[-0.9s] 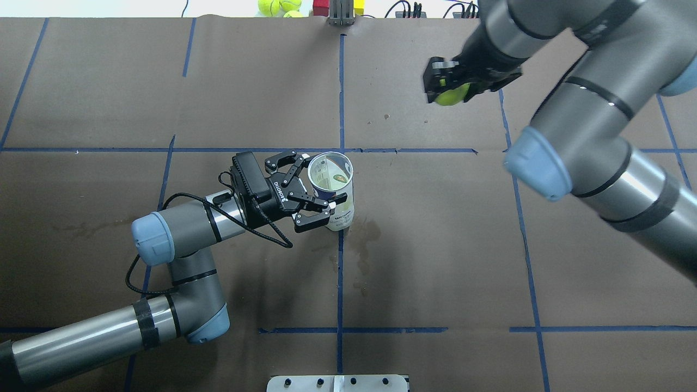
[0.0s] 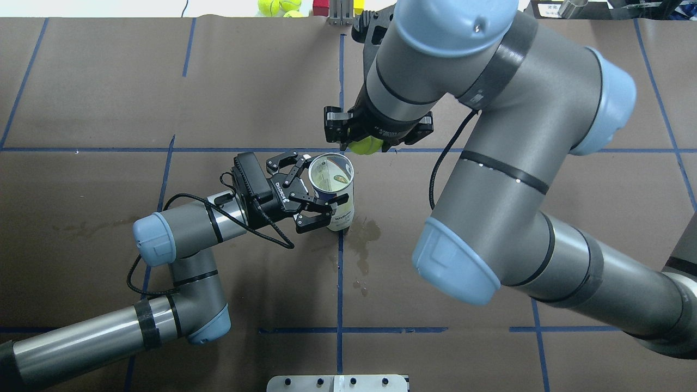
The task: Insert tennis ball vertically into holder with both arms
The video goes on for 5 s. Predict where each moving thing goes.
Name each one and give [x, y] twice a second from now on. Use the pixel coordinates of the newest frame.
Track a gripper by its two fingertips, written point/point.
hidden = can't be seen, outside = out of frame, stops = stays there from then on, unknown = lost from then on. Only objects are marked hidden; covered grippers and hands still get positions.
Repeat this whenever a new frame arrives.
yellow tennis ball: [366, 139] [350, 145] [334, 150] [332, 169] [334, 187] stops
robot's left gripper: [326, 160]/[347, 196] [327, 160]/[347, 196] [327, 160]/[347, 196] [327, 160]/[347, 196] [327, 162]/[348, 198] [328, 166]/[348, 202] [328, 165]/[348, 202] [326, 160]/[346, 198] [326, 154]/[347, 193] [330, 140]/[353, 181] [332, 116]/[359, 157]
robot's right gripper: [344, 145]/[380, 146] [331, 160]/[368, 160] [315, 156]/[352, 155] [311, 156]/[352, 155] [304, 157]/[359, 156] [326, 153]/[382, 150] [387, 120]/[440, 113] [438, 97]/[489, 88] [466, 91]/[516, 79] [499, 87]/[548, 72] [567, 78]/[614, 61]

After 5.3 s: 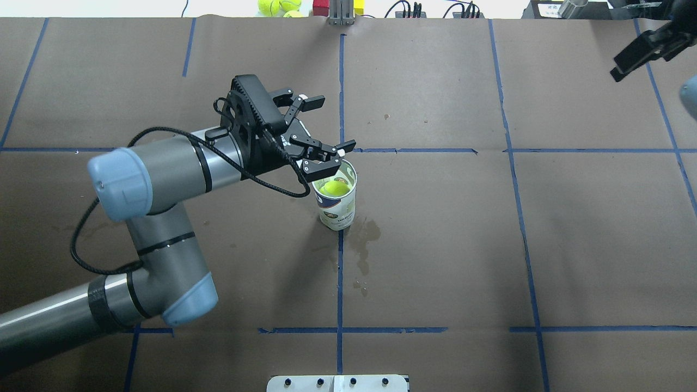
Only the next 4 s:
robot's left gripper: [323, 102]/[351, 142] [278, 78]/[304, 115] [203, 44]/[227, 83] [91, 23]/[116, 62] outside outside outside outside outside
robot's right gripper: [618, 78]/[663, 59] outside outside outside outside outside outside outside outside

